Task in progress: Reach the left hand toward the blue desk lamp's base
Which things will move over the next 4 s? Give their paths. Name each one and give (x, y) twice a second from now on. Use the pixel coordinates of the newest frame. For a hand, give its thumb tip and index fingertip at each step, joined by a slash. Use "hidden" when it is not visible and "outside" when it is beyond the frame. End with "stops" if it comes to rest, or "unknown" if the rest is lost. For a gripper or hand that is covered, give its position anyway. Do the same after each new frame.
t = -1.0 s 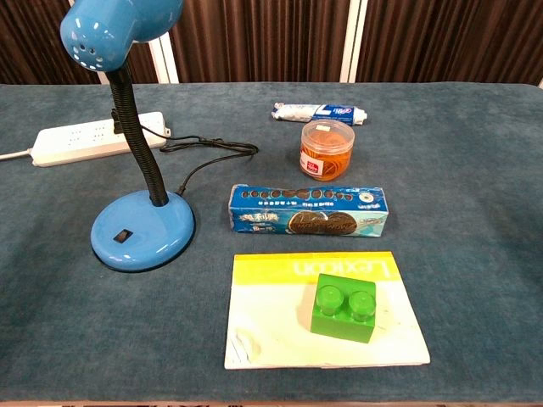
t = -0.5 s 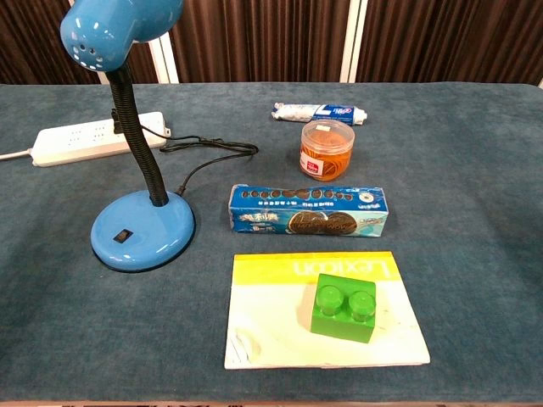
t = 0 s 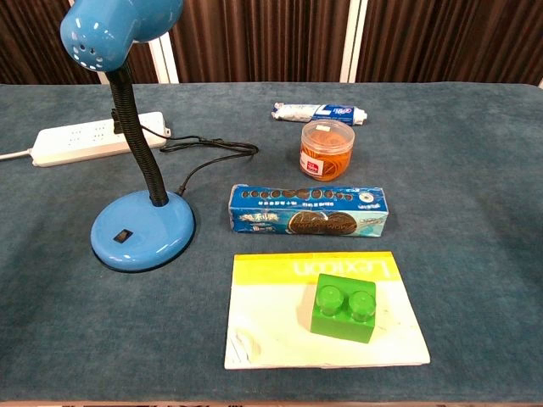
left robot hand: outside outside (13, 275)/(74, 220) (56, 277)/(111, 226) (70, 278)/(126, 231) (68, 282)/(124, 234) (68, 278)/(122, 229) (59, 259)/(112, 204) outside

